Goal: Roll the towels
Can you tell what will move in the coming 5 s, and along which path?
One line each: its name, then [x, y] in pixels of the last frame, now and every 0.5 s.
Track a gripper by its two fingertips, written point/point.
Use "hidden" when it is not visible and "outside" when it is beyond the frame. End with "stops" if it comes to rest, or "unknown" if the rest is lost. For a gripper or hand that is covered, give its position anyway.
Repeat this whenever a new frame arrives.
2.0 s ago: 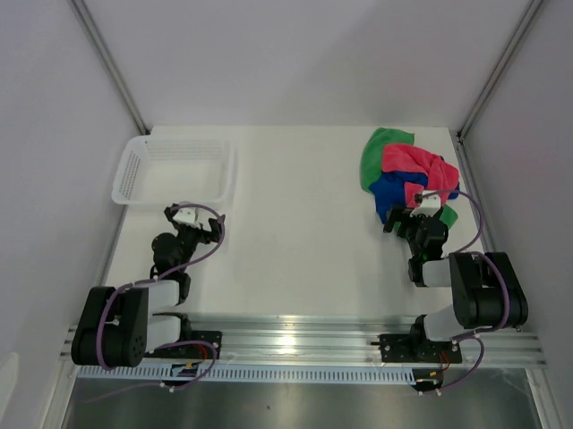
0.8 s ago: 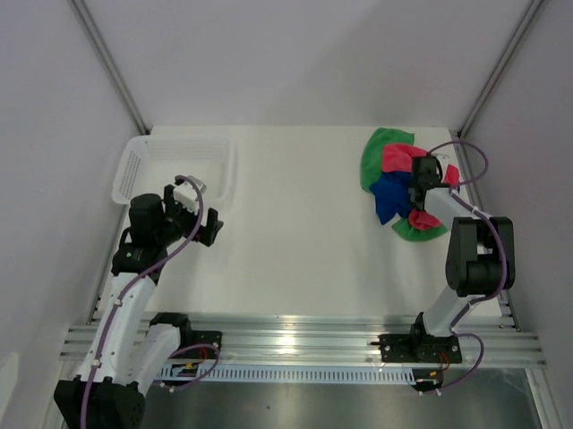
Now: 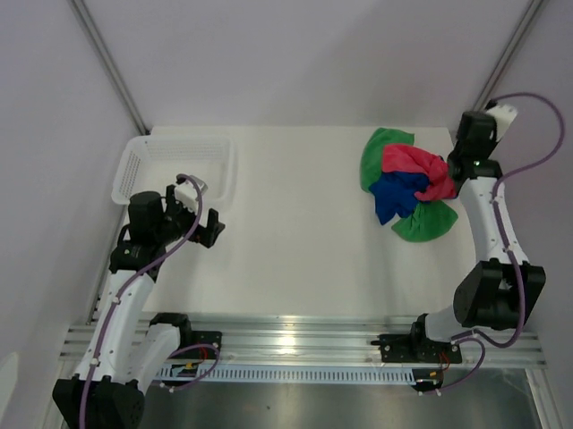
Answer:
red towel: [420, 170] [409, 163] [359, 195] [308, 227] [302, 235] [303, 237] [303, 238] [303, 238] [303, 239] [259, 228] [214, 217]
robot's left gripper: [198, 209]/[224, 225] [198, 202]/[224, 218] [198, 193]/[224, 210] [236, 203]/[254, 222] [284, 207]/[292, 223] [283, 225]/[285, 239] [286, 230]/[287, 240] [289, 230]/[289, 238] [290, 234]/[290, 234] [279, 214]/[279, 214] [214, 184]/[214, 184]
robot's right gripper: [474, 153]/[474, 153] outside [322, 103]/[322, 103] [342, 260]/[356, 263] [355, 246]/[369, 251] [350, 242]/[364, 246] [356, 248]/[356, 248] [353, 244]/[353, 244] [354, 247]/[354, 247] [360, 223]/[360, 223] [333, 178]/[333, 178]

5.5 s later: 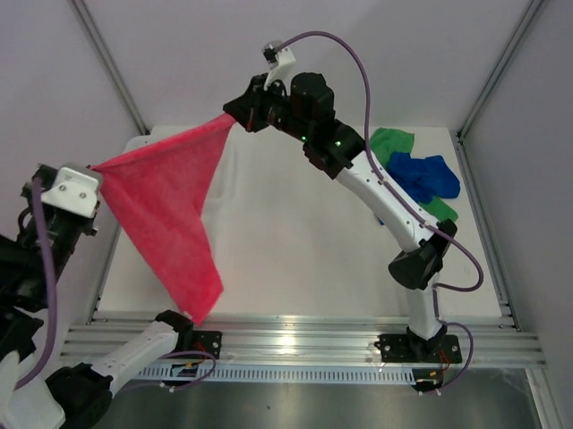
red towel: [168, 206] [225, 230] [257, 240] [265, 240] [265, 240] [265, 240] [265, 240] [265, 240] [265, 240] [269, 234] [280, 215]
robot's left gripper: [95, 163]/[95, 163] [246, 219]/[246, 219] [312, 252]/[313, 253] [278, 231]/[283, 254] [172, 261]/[190, 275] [169, 258]/[186, 271] [188, 263]/[201, 278] [183, 262]/[194, 275] [182, 266]/[191, 275] [185, 268]/[185, 268] [171, 208]/[171, 208]
robot's right gripper: [227, 106]/[227, 106] [294, 148]/[294, 148] [321, 168]/[322, 167] [342, 184]/[361, 185] [298, 239]/[321, 233] [314, 245]/[314, 245] [365, 245]/[365, 245] [340, 251]/[350, 251] [304, 250]/[320, 248] [310, 251]/[310, 251] [370, 189]/[370, 189]

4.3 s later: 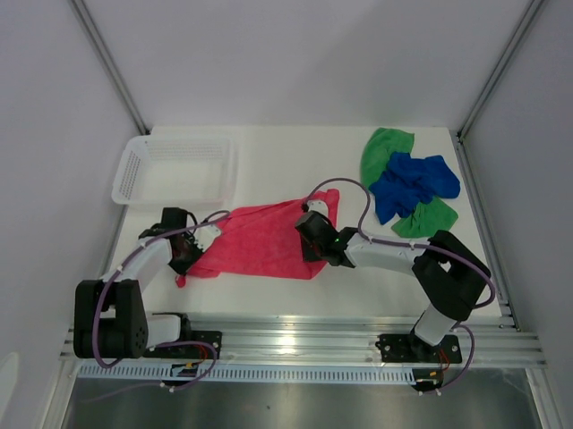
red towel: [265, 240] [277, 221] [288, 202] [281, 219] [288, 200] [289, 221] [289, 235] stops
robot's left gripper: [186, 270]/[186, 270] [177, 236]/[177, 236] [164, 191]/[164, 191] [175, 195]/[175, 195] [185, 209]/[185, 209] [193, 270]/[200, 286] [187, 237]/[197, 254] [190, 240]/[198, 257] [198, 258]/[198, 258] [181, 235]/[181, 235] [159, 201]/[159, 201]
robot's right gripper: [304, 253]/[310, 252] [348, 213]/[348, 213] [397, 161]/[397, 161] [383, 159]/[383, 159] [387, 188]/[387, 188] [383, 250]/[383, 250] [384, 247]/[384, 247] [384, 248]/[384, 248] [384, 248]/[384, 248] [393, 235]/[393, 235] [413, 198]/[413, 198]

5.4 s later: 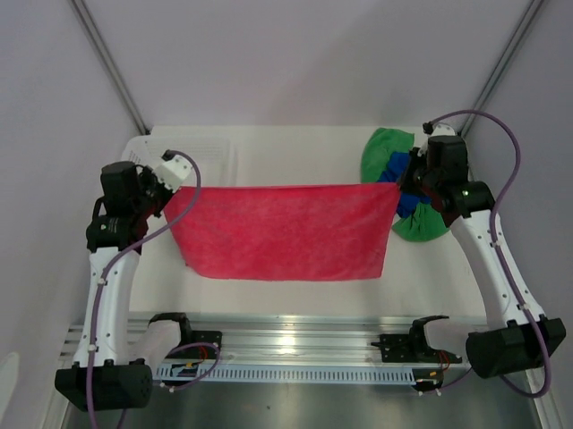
red towel: [284, 231] [285, 199] [287, 251] [287, 255] [286, 256] [285, 254] [282, 252] stops
robot's left gripper: [160, 188]/[160, 188] [160, 190]/[160, 190] [172, 240]/[172, 240] [178, 255]/[178, 255] [180, 255]/[180, 255] [179, 238]/[179, 238] [181, 227]/[181, 227] [184, 229]/[184, 229] stops
robot's right gripper: [400, 179]/[400, 179] [404, 194]/[404, 194] [398, 242]/[398, 242] [392, 245]/[392, 245] [386, 246]/[386, 246] [384, 241]/[384, 241] [381, 226]/[381, 226] [379, 229]/[379, 229] [377, 225]/[384, 226] [374, 231]/[381, 232] [373, 231]/[380, 233]

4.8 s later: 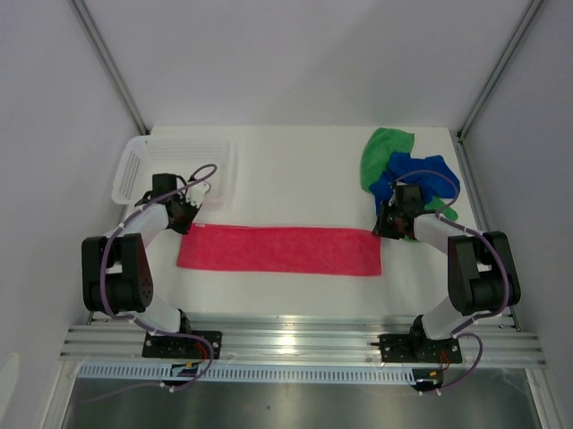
red towel: [280, 250] [280, 250] [280, 250] [280, 248] [280, 248] [280, 248] [281, 248] [296, 249] [288, 250] [268, 250] [257, 250]
robot's left gripper: [186, 227]/[189, 228] [180, 221]/[187, 225] [184, 241]/[190, 244] [184, 241]/[190, 244] [184, 241]/[192, 245] [185, 247]/[193, 251] [185, 247]/[193, 251] [191, 246]/[201, 250] [199, 247]/[208, 250] [202, 249]/[211, 251] [206, 248]/[212, 250]
robot's right gripper: [374, 232]/[379, 233] [379, 220]/[388, 221] [368, 233]/[368, 233] [370, 231]/[370, 231] [378, 245]/[393, 251] [373, 264]/[382, 270] [378, 266]/[378, 266] [399, 259]/[399, 259] [360, 235]/[360, 235] [271, 240]/[271, 240] [237, 246]/[237, 246]

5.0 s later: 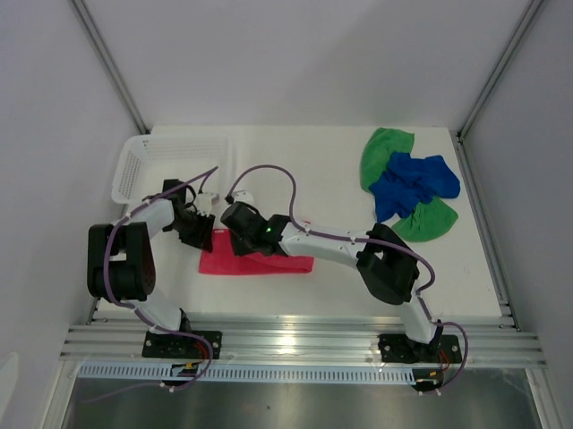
red towel: [256, 250] [252, 251] [251, 251] [251, 251] [251, 251] [251, 251] [249, 251] [246, 252] [242, 253] [238, 251] [234, 248]
robot's left gripper: [206, 248]/[212, 250] [208, 249]/[212, 250] [204, 248]/[212, 250] [191, 242]/[202, 245] [208, 239]/[217, 243] [213, 241]/[219, 244] [219, 246]/[219, 246] [211, 238]/[211, 238] [207, 238]/[207, 238] [205, 237]/[205, 237] [198, 229]/[198, 229]
robot's right gripper: [236, 248]/[236, 248] [216, 264]/[216, 264] [213, 265]/[213, 265] [203, 273]/[218, 268] [256, 245]/[267, 242] [299, 260]/[311, 260] [297, 260]/[302, 261] [294, 261]/[301, 261] [288, 274]/[297, 271] [295, 265]/[305, 263] [288, 245]/[301, 243]

